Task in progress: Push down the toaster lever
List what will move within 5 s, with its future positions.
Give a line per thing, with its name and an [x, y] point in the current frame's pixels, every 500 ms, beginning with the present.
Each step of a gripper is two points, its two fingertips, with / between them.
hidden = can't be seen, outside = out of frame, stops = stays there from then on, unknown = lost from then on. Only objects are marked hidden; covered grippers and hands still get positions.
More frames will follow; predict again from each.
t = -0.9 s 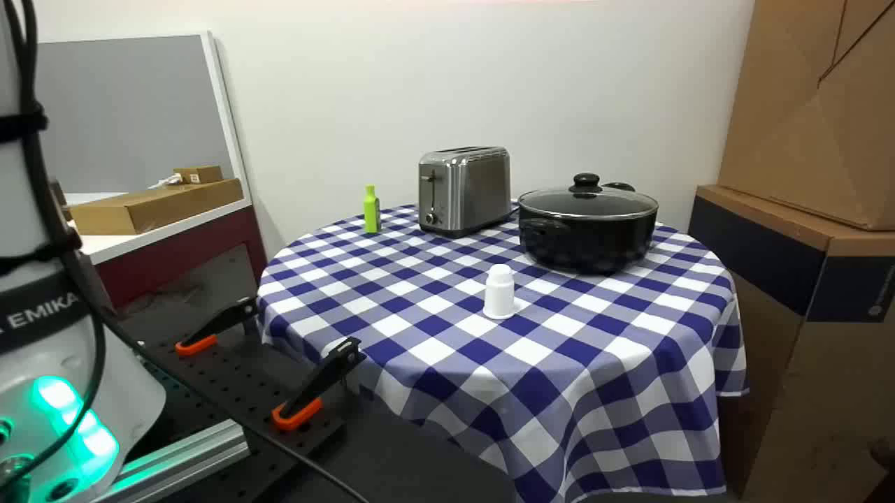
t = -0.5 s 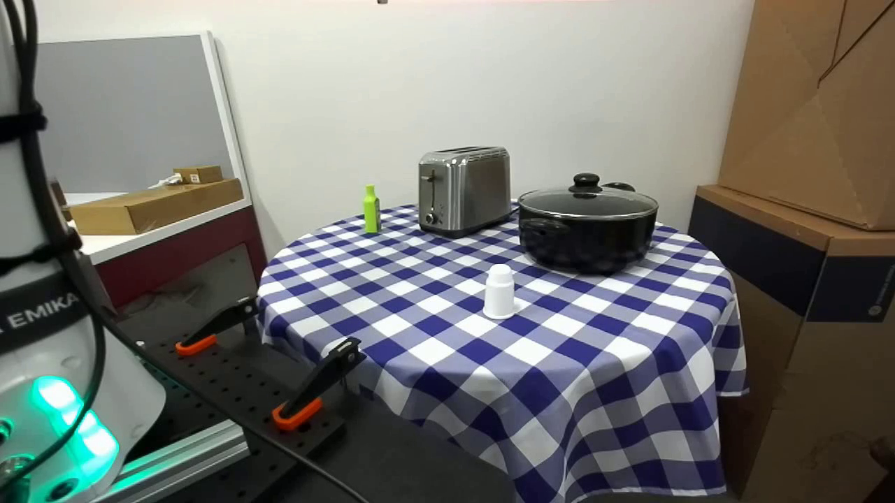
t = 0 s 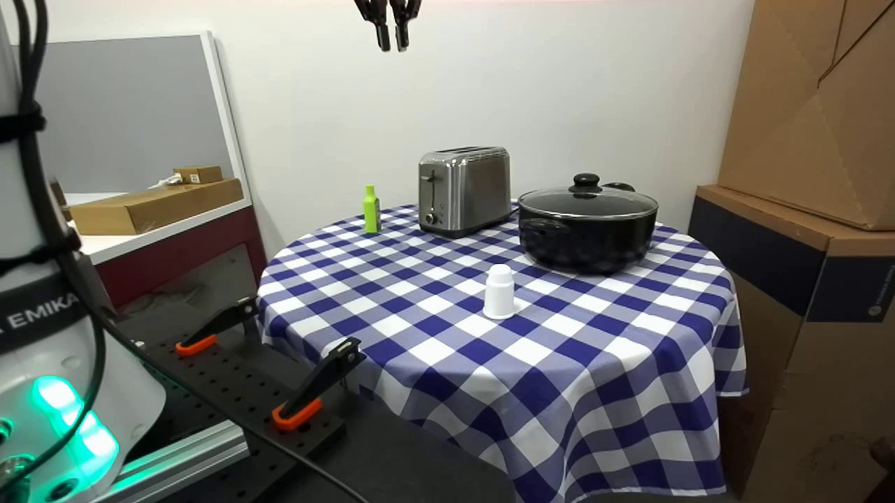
black toaster lever: [428, 177] [428, 177] [428, 177] [428, 178] [428, 184] [429, 189] [429, 198] [430, 208] stops
gripper: [406, 53]/[390, 53] [415, 113]/[415, 113] [415, 138]/[415, 138] [418, 156]/[418, 156] [423, 169]/[422, 169] [429, 180]/[428, 180] [432, 194]/[432, 194] [419, 207]/[418, 207] [396, 207]/[396, 207] [382, 148]/[367, 145] [409, 110]/[374, 109]

